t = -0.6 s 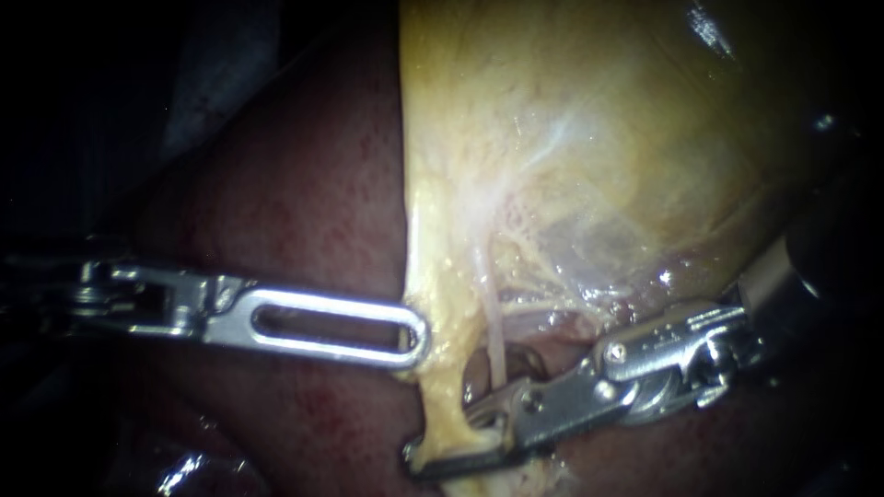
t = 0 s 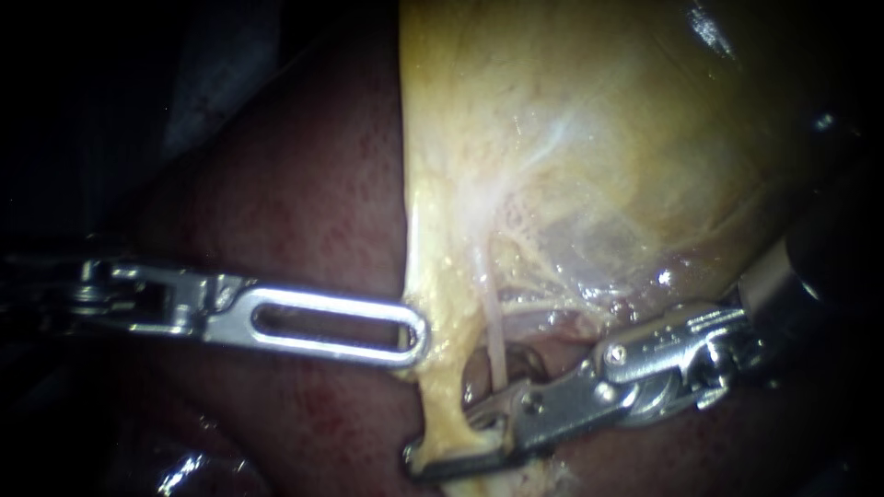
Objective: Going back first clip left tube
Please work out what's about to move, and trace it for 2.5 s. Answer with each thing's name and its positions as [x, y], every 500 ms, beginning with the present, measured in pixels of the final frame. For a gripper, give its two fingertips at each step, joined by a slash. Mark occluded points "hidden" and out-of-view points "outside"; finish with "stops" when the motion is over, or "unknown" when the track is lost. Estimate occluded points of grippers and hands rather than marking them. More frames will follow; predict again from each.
white surgical clip: [460, 443] [470, 447] [474, 427] [468, 442] [471, 443] [482, 444]
yellowish cystic duct: [446, 356] [447, 356] [450, 354] [449, 356] [454, 356] [481, 356]
left gripper: [431, 340]/[421, 337] [431, 340]/[421, 337] [431, 338]/[421, 335] [432, 337]/[422, 334] [439, 333]/[429, 331] [473, 324]/[462, 323]
right gripper: [410, 447]/[420, 474] [421, 446]/[431, 485] [457, 385]/[462, 470] [515, 345]/[527, 438] [586, 288]/[610, 386] [593, 277]/[617, 376]

